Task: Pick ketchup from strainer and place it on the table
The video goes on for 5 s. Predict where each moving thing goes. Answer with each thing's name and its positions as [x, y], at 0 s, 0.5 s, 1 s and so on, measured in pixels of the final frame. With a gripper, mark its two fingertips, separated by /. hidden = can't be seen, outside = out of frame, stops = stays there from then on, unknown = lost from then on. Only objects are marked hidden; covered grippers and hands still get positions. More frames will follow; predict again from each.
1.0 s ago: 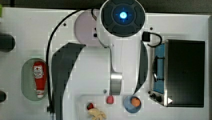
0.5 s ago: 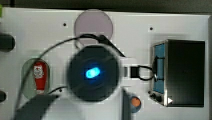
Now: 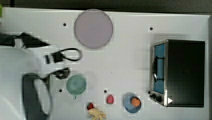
red ketchup bottle: hidden [40, 78] [40, 78] [40, 78] [40, 78] [40, 78] [38, 78] [39, 67] [61, 58] [101, 60] hidden
gripper: [65, 69]/[45, 58] [37, 82]/[18, 79] [36, 82]/[17, 82] [40, 83]/[24, 84] [47, 80]/[32, 80] [48, 79]/[36, 78] [43, 80]/[33, 80] [38, 72]/[26, 70] [63, 61]/[51, 55] [108, 62]/[100, 54] [121, 70]/[114, 61]

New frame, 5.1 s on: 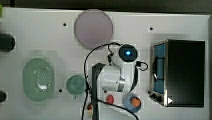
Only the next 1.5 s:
gripper: [119, 72]/[112, 63] [114, 77]/[105, 66] [119, 55]/[106, 40] [117, 56]/[100, 39]

